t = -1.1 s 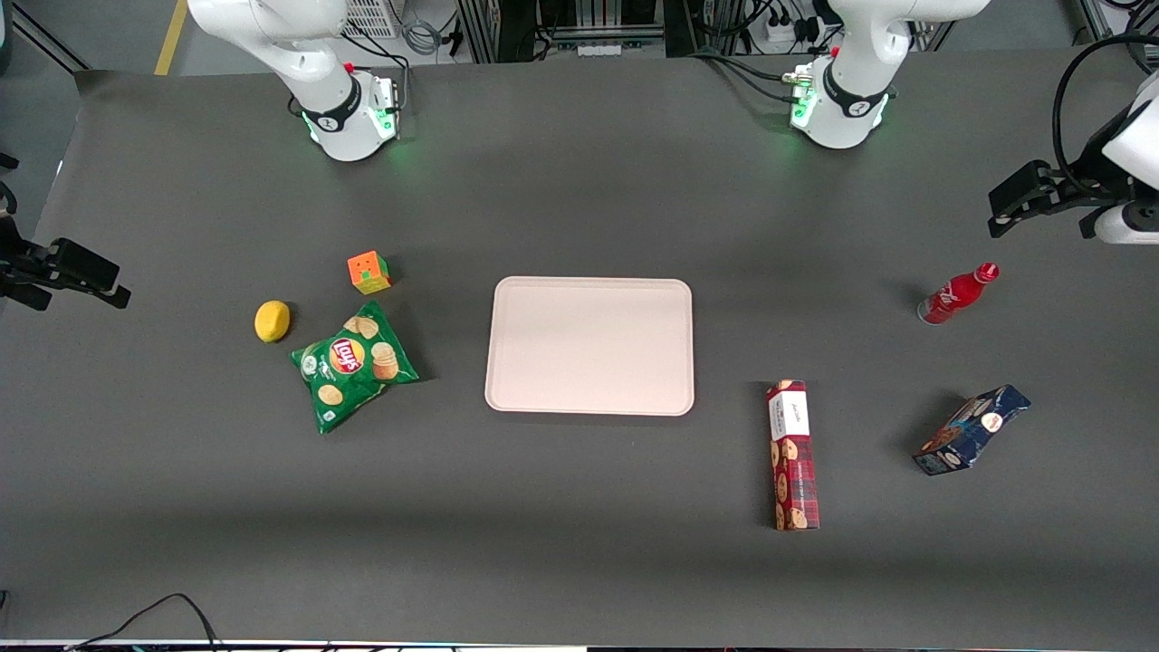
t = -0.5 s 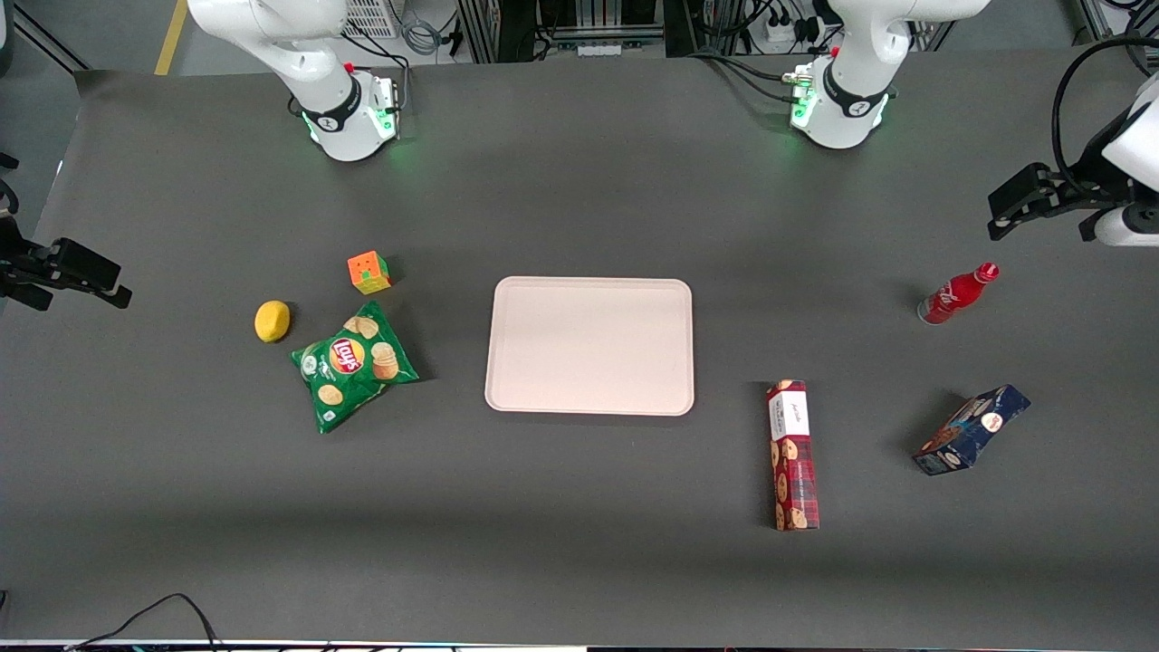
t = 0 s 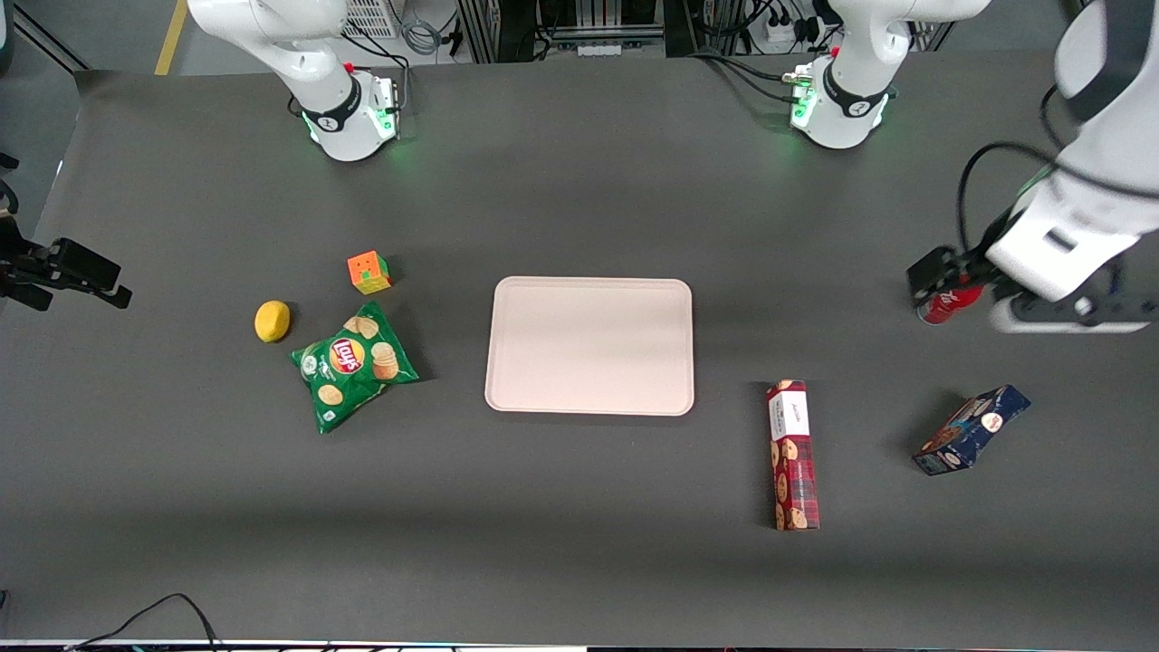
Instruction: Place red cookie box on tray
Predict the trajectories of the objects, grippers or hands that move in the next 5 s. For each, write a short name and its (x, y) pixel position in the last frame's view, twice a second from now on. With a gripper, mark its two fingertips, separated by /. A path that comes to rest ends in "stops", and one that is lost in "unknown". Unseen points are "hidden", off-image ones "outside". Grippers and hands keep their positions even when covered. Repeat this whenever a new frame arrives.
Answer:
red cookie box: (791, 455) (791, 455) (791, 455) (791, 455) (791, 455) (791, 455) (800, 453) (811, 448) (790, 414) (695, 363) (667, 353)
gripper: (918, 299)/(994, 297) (845, 377)/(909, 377) (802, 417)/(857, 415) (782, 431)/(834, 428) (764, 440)/(813, 436) (770, 451)/(811, 448) (784, 447)/(801, 446) (803, 446)/(822, 446) (774, 409)/(795, 408) (676, 363)/(696, 360) (653, 348)/(670, 347)

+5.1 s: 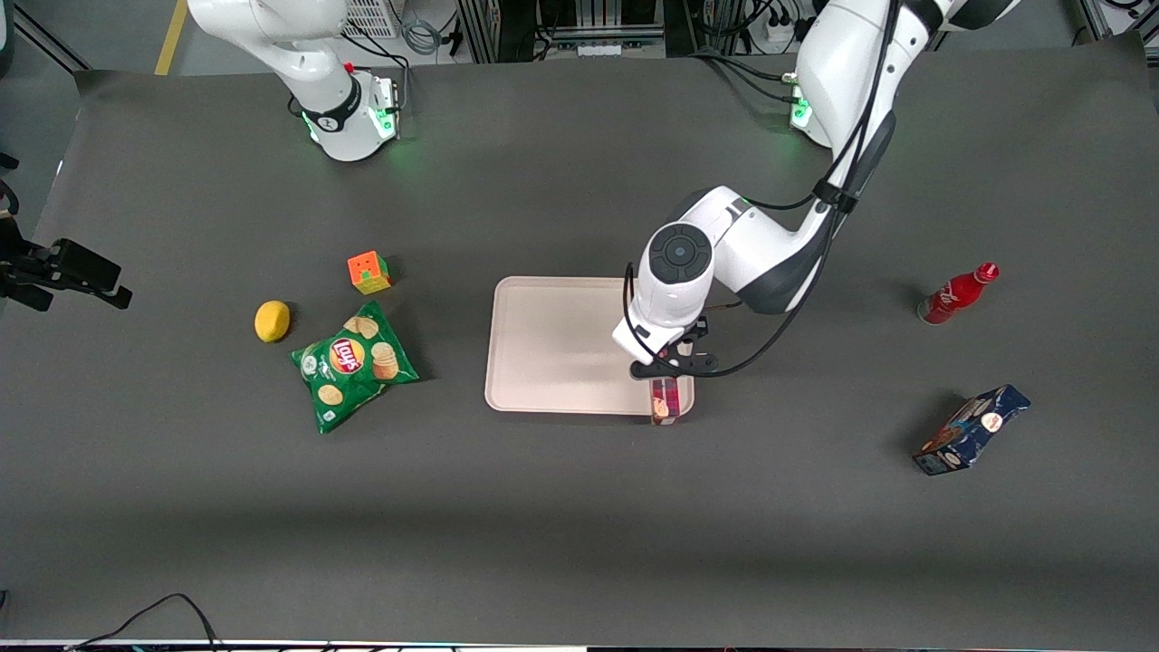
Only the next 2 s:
gripper: (651, 347)/(668, 346) (653, 336)/(670, 335) (655, 336)/(673, 334) (647, 339)/(681, 336) (651, 350)/(704, 345)

